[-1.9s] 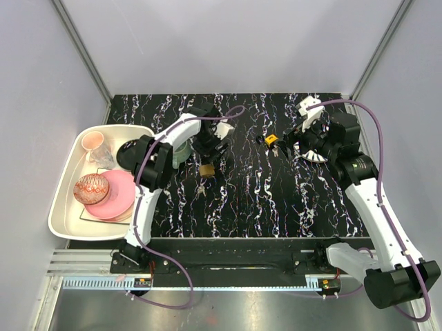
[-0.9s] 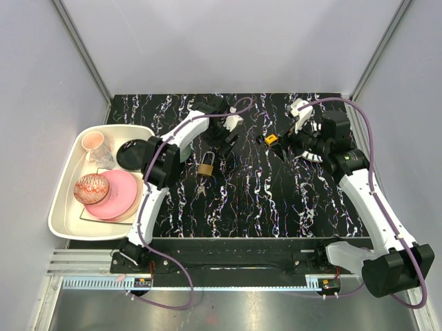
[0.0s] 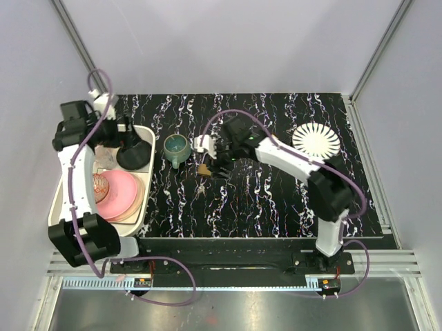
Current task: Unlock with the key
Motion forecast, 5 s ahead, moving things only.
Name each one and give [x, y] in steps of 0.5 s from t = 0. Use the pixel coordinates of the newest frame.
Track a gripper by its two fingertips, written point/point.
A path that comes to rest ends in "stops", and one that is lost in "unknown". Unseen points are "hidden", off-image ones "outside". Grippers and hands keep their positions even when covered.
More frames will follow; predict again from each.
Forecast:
robot's left gripper: [121, 138]/[142, 139] [114, 154]/[136, 153] [117, 155]/[138, 154] [118, 155]/[139, 154] [118, 155]/[139, 154] [119, 156]/[140, 154] [121, 156]/[140, 155] [135, 153]/[153, 156] [177, 141]/[191, 151] [223, 133]/[231, 143] [231, 139]/[235, 143]
robot's right gripper: [213, 179]/[214, 165] [205, 189]/[204, 177] [205, 195]/[202, 183] [204, 193]/[202, 184] [202, 194]/[200, 184] [200, 192]/[198, 182] [199, 188]/[199, 188] [209, 190]/[209, 190] [229, 156]/[229, 156] [241, 138]/[241, 138] [241, 136]/[241, 136]

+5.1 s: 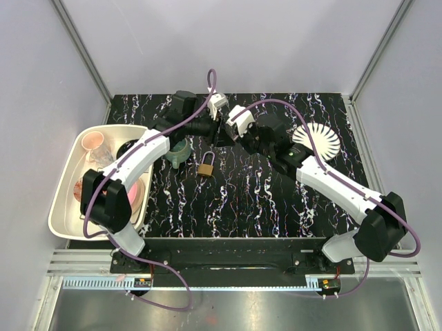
silver keys on a ring: hidden hidden [231, 146] [235, 158] [234, 163] [235, 164] [236, 165] [236, 166] [236, 167] [248, 157] [260, 150]
robot's left gripper: [232, 140]/[235, 143] [234, 143]/[234, 143] [227, 150]/[227, 150] [228, 162]/[228, 162] [230, 164]/[230, 164] [231, 166]/[231, 166] [231, 168]/[231, 168] [231, 169]/[231, 169] [231, 169]/[231, 171] [226, 159]/[234, 173] [208, 135]/[220, 154]
robot's right gripper: [241, 136]/[241, 136] [242, 139]/[244, 137] [247, 143]/[260, 126] [237, 167]/[241, 153] [236, 169]/[240, 156] [236, 165]/[240, 153] [236, 165]/[238, 157] [236, 166]/[238, 159] [237, 167]/[237, 167] [242, 165]/[242, 165] [266, 151]/[266, 151]

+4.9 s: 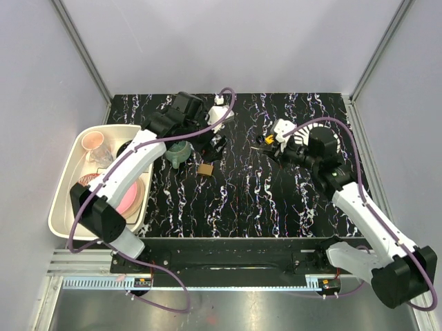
brass padlock: [206, 165] [206, 165] [206, 165] [206, 165] [206, 165] [205, 165] [209, 159] [211, 154] [211, 151] [214, 153] [214, 154]
silver keys on a ring: [259, 150] [266, 152] [274, 155] [278, 157] stops
robot's left gripper: [210, 139]/[222, 158] [212, 132]/[220, 151] [211, 136]/[214, 152] [210, 145]/[211, 153] [209, 150]/[209, 154] [208, 152]/[208, 153] [205, 146]/[206, 147] [203, 137]/[204, 138] [206, 138]/[207, 139] [211, 142]/[212, 143] [205, 135]/[216, 148]
robot's right gripper: [262, 150]/[262, 150] [274, 156]/[274, 156] [276, 157]/[276, 157] [279, 157]/[279, 157] stops

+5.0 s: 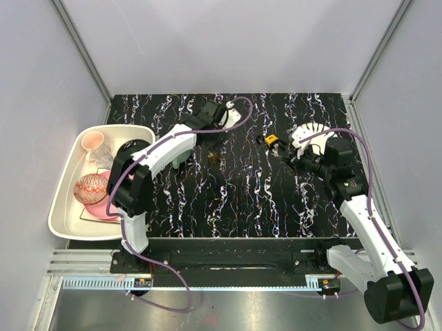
silver keys on a ring: [280, 157] [280, 157] [280, 157] [280, 157] [280, 157] [281, 157] [281, 157] [281, 157] [281, 157] [282, 153] [284, 148]
robot's left gripper: [205, 136]/[216, 148] [203, 137]/[215, 148] [206, 150]/[216, 160] [209, 149]/[220, 158] [209, 155]/[221, 162] [211, 154]/[221, 159] [213, 154]/[219, 158] [215, 155]/[218, 157] [216, 154]/[219, 156] [222, 156]/[225, 158] [224, 155]/[226, 157]
robot's right gripper: [281, 157]/[281, 157] [281, 157]/[281, 157] [282, 158]/[282, 158] [282, 157]/[282, 157] [282, 157]/[282, 157] [284, 157]/[284, 157] [285, 157]/[285, 157] [285, 157]/[285, 157] [286, 157]/[286, 157] [288, 157]/[288, 157] [289, 151]/[289, 151]

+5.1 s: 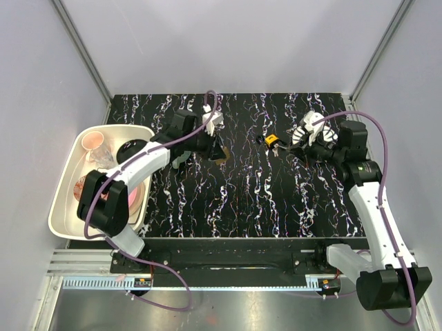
brass padlock: [220, 151] [224, 145] [228, 139] [228, 137] [227, 137] [225, 139] [225, 137] [225, 135] stops
silver keys on a ring: [285, 148] [284, 139] [284, 129] [280, 135] [277, 139] [270, 143] [262, 146] [253, 149] [250, 145] [245, 147] [244, 148]
robot's left gripper: [224, 155]/[227, 156] [236, 140]/[238, 142] [236, 145]/[238, 146] [238, 135]/[238, 134] [234, 137]/[235, 136] [232, 143]/[233, 142] [232, 139]/[233, 138] [232, 138]/[233, 138] [232, 134]/[233, 133] stops
robot's right gripper: [289, 150]/[289, 150] [287, 148]/[287, 148] [285, 132]/[285, 132] [282, 138]/[282, 138] [280, 139]/[280, 139] [273, 143]/[273, 143] [263, 148]/[263, 148] [255, 152]/[255, 152] [252, 147]/[252, 147] [246, 149]/[246, 149] [246, 149]/[246, 149]

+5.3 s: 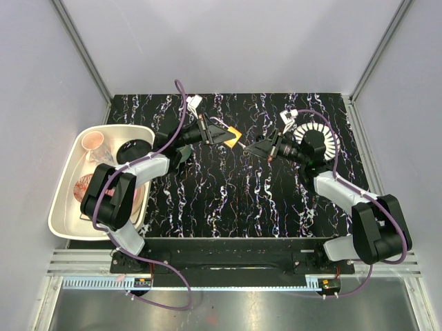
brass padlock: [227, 133] [228, 134] [229, 134] [229, 134] [229, 133] [229, 133] [229, 134] [230, 133] [232, 135] [234, 137] [237, 139]
robot's left gripper: [236, 135]/[236, 135] [237, 136]/[237, 136] [237, 136]/[237, 136] [237, 136]/[237, 136] [237, 136]/[237, 136] [237, 135]/[237, 135] [237, 136]/[237, 136] [238, 136]/[238, 136] [240, 137]/[240, 138] [241, 138]/[241, 139] [246, 143]/[246, 144]

